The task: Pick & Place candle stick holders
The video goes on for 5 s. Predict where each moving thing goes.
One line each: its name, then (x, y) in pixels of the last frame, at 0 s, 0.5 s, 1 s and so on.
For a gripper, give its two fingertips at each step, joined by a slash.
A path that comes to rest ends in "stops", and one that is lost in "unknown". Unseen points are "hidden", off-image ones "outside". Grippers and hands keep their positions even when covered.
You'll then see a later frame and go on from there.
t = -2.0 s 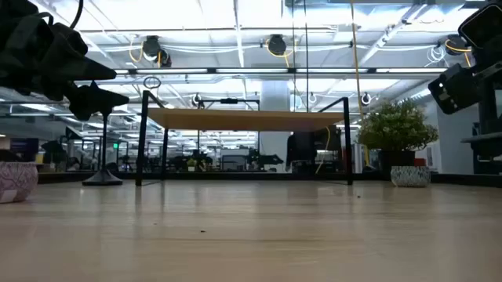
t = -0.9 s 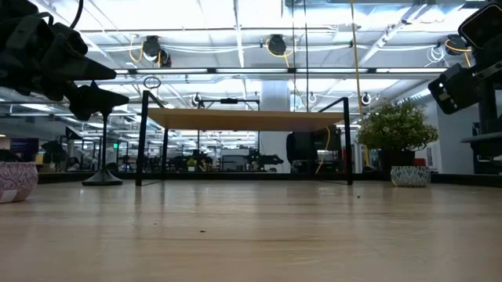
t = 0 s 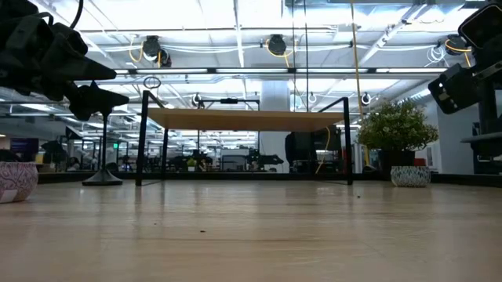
robot's left gripper: (129, 100)/(115, 76) (129, 100)/(115, 76) (131, 91)/(117, 64) (128, 14)/outside (123, 45)/(136, 11) (126, 48)/(142, 17) (88, 69)/(115, 53) (81, 77)/(105, 78) (89, 86)/(107, 90) (80, 82)/(99, 87) (78, 86)/(100, 92)
robot's right gripper: outside/(444, 89) (461, 68)/(422, 96) (457, 59)/(419, 89) (457, 58)/(419, 89) (457, 58)/(419, 88) (456, 59)/(418, 88) (447, 63)/(413, 90) (436, 66)/(408, 92) stops

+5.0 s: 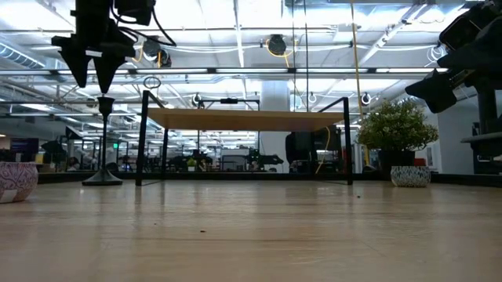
black candlestick holder: (104, 142) (104, 142) (104, 142) (105, 142) (84, 135) (70, 128) (70, 105) (158, 50) (217, 38) (245, 36) (259, 41)
robot's left gripper: (78, 86)/(100, 92) (78, 97)/(99, 103) (87, 109)/(107, 112) (103, 112)/(105, 112) (95, 104)/(95, 104) (76, 90)/(77, 90) (69, 61)/(69, 60) (147, 6)/(147, 5) outside outside outside
robot's right gripper: (436, 66)/(408, 92) (436, 67)/(408, 92) (436, 67)/(408, 92) (436, 66)/(408, 92) (429, 43)/(407, 81) (424, 14)/(399, 53) outside/(394, 33) outside/(395, 24) (382, 8)/(374, 41) (334, 6)/(335, 35) outside/(292, 25)

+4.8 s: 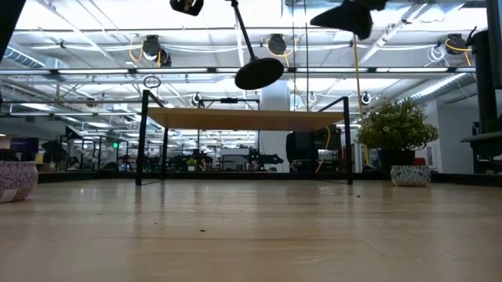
black candlestick holder: (250, 41) (272, 42) (294, 44) (312, 45) (309, 48) (306, 51) (304, 47) (301, 38) (299, 38) (300, 70) (302, 79)
robot's left gripper: outside outside outside outside (269, 7)/(270, 6) (269, 9)/(271, 6) (265, 22)/outside (234, 6)/outside (226, 18)/outside (229, 26)/(242, 8) (231, 13)/outside
robot's right gripper: outside/(308, 23) (274, 17)/(283, 41) (273, 15)/(282, 41) (275, 21)/(281, 40) (277, 26)/(280, 34) (278, 28)/(278, 29) (278, 30)/(278, 31) (282, 22)/(282, 23) (297, 20)/(298, 20) (296, 60)/(296, 61) (297, 66)/(298, 66)

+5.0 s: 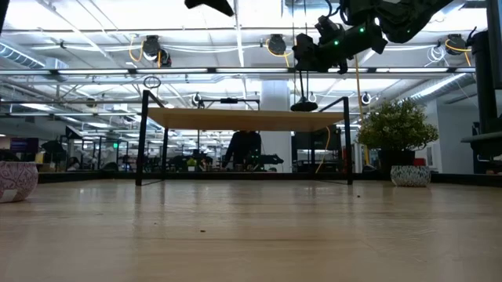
black candlestick holder: (302, 79) (297, 84) (299, 89) stops
robot's left gripper: (231, 13)/outside (171, 10)/outside (134, 19)/outside (129, 20)/outside (128, 19)/outside (128, 19)/outside (128, 20)/outside outside outside outside outside
robot's right gripper: (297, 66)/(298, 66) (293, 70)/(294, 70) (294, 76)/(295, 76) (294, 81)/(295, 81) (292, 86)/(297, 87) (291, 81)/(303, 82) (306, 80)/(318, 82) (320, 77)/(330, 79) (328, 80)/(339, 87) (336, 67)/(345, 76) (339, 50)/(344, 63)

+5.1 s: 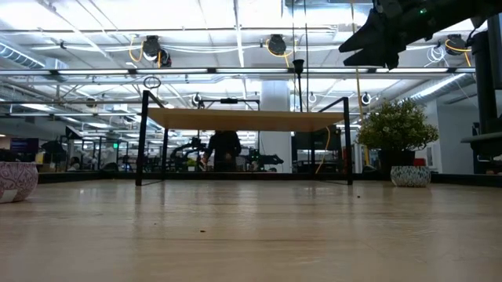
black candlestick holder: hidden hidden hidden (153, 38) (275, 9) (303, 35) (317, 47) (330, 47) (332, 48) (333, 45) (327, 51)
robot's left gripper: outside outside outside outside outside (258, 10)/(258, 8) (271, 23)/(272, 21) (283, 20)/(284, 19) (285, 18)/(286, 16) (279, 30)/(284, 15) (266, 13)/outside
robot's right gripper: (339, 50)/(344, 63) (339, 49)/(345, 64) (339, 49)/(345, 64) (340, 21)/(338, 45) outside/(316, 11) (287, 8)/(286, 29) (290, 31)/(290, 52) (289, 34)/(289, 50) (290, 42)/(290, 43) (290, 46)/(290, 46) (289, 47)/(289, 47)

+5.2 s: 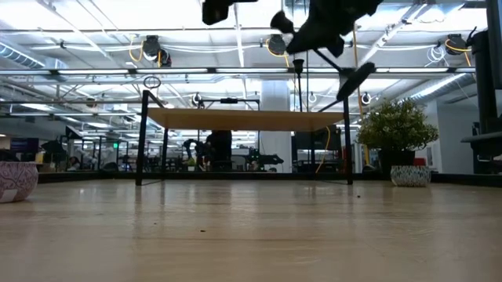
black candlestick holder: (323, 56) (319, 63) (315, 71) (313, 78) (314, 82) (314, 83) (320, 84) (318, 82) (319, 81) (316, 80) (314, 80)
robot's left gripper: outside (211, 5)/outside (192, 38)/(203, 15) (196, 42)/(207, 20) (201, 38)/(212, 15) (202, 38)/(213, 14) (202, 38)/(213, 14) (202, 37)/(213, 14) (203, 37)/(213, 14) stops
robot's right gripper: (288, 50)/(288, 50) (280, 19)/(280, 19) (298, 50)/(298, 50) (299, 65)/(299, 65) (301, 70)/(301, 70) (300, 70)/(301, 70) (309, 69)/(310, 70) (308, 64)/(309, 65) (306, 61)/(307, 62) stops

